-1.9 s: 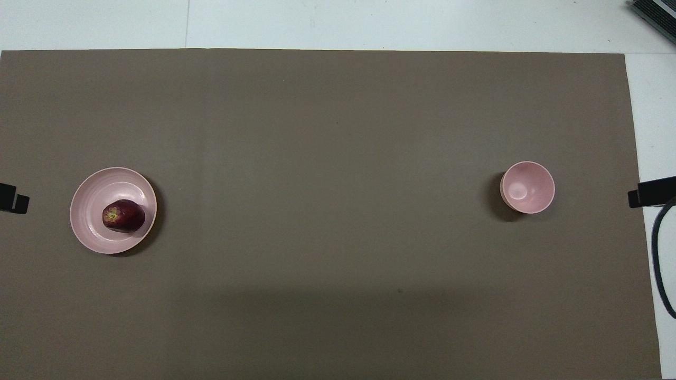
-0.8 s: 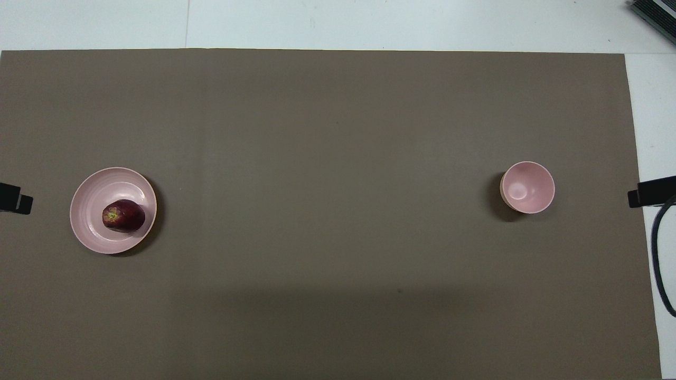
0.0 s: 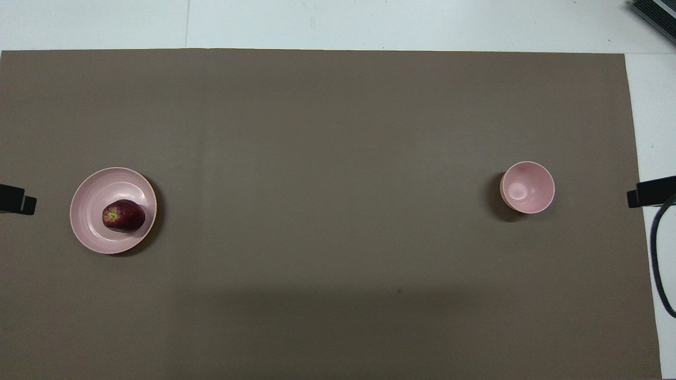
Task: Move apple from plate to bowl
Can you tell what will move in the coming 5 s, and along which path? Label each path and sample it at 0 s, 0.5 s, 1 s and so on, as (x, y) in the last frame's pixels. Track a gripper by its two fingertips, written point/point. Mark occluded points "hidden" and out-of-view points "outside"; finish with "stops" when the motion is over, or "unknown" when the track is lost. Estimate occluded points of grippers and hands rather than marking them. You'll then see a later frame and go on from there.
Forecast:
dark red apple: (124, 215) (124, 215) (124, 215) (124, 215) (124, 215) (123, 215) (122, 213) (124, 210) (152, 209) (211, 210) (263, 207)
robot's left gripper: (27, 208)/outside (53, 194)/outside (100, 194)/(48, 194) (117, 198)/(72, 199) (130, 209)/(92, 210) (132, 215)/(100, 214) (131, 213)/(102, 212) (128, 209)/(99, 207) (151, 206)/(124, 207) (216, 206)/(195, 210) (261, 198)/(245, 208)
robot's right gripper: outside/(634, 200) outside/(634, 200) outside/(634, 200) outside/(634, 200) outside/(634, 200) outside/(634, 200) outside/(634, 200) outside/(634, 200) outside/(634, 200) outside/(617, 203) (587, 215)/(539, 198)

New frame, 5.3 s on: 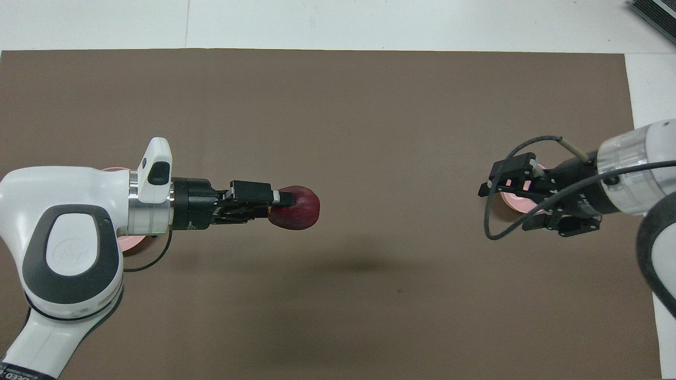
dark red apple: (294, 208) (339, 191) (359, 188) (365, 188) (375, 194) (376, 195) (388, 195) (405, 194) (465, 193) (520, 189) (535, 188)
robot's left gripper: (290, 199)/(276, 210) (335, 182)/(321, 197) (353, 179)/(340, 196) (362, 181)/(348, 198) (369, 185)/(354, 202) (369, 186)/(354, 203) (373, 188)/(358, 206) (363, 177)/(344, 201) (346, 170)/(321, 189) (316, 173)/(286, 186) (251, 200)/(212, 204)
robot's right gripper: (522, 223)/(481, 192) (459, 225)/(431, 176) (412, 217)/(396, 163) (394, 213)/(378, 159) (379, 219)/(361, 167) (374, 218)/(359, 177) (378, 220)/(363, 179) (404, 215)/(387, 175) (472, 206)/(447, 177) (531, 187)/(499, 178) (546, 184)/(515, 183)

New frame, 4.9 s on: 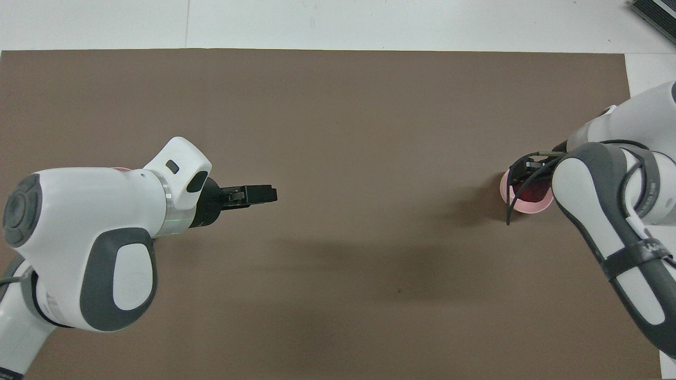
robot's left gripper: (274, 194)/(237, 200) (191, 199)/(145, 201) (117, 178)/(61, 180) (63, 188)/outside (46, 188)/outside stops
robot's right gripper: (543, 183)/(512, 181) (549, 187)/(518, 187) (545, 187)/(515, 187) (543, 189)/(513, 189) (541, 189)/(511, 189) (539, 191)/(510, 190) (538, 190)/(509, 190) (538, 191)/(509, 190) (539, 190)/(508, 190) (543, 190)/(506, 189) (560, 183)/(521, 182)

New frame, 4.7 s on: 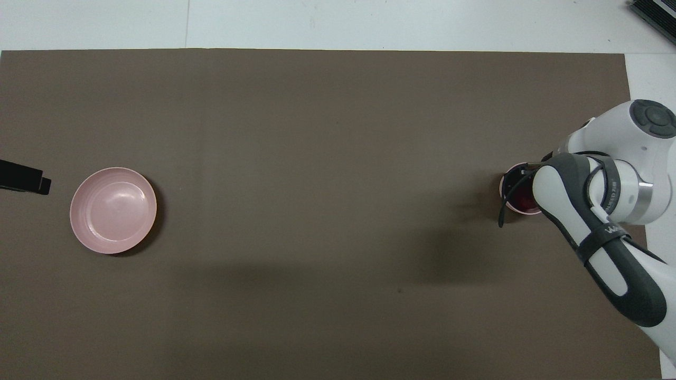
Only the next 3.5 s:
robot's right gripper: (545, 187)/(509, 186) (586, 184)/(542, 184) (667, 191)/(609, 190) outside/(645, 204) outside/(652, 206) outside/(644, 214) outside/(639, 212) outside/(638, 213)

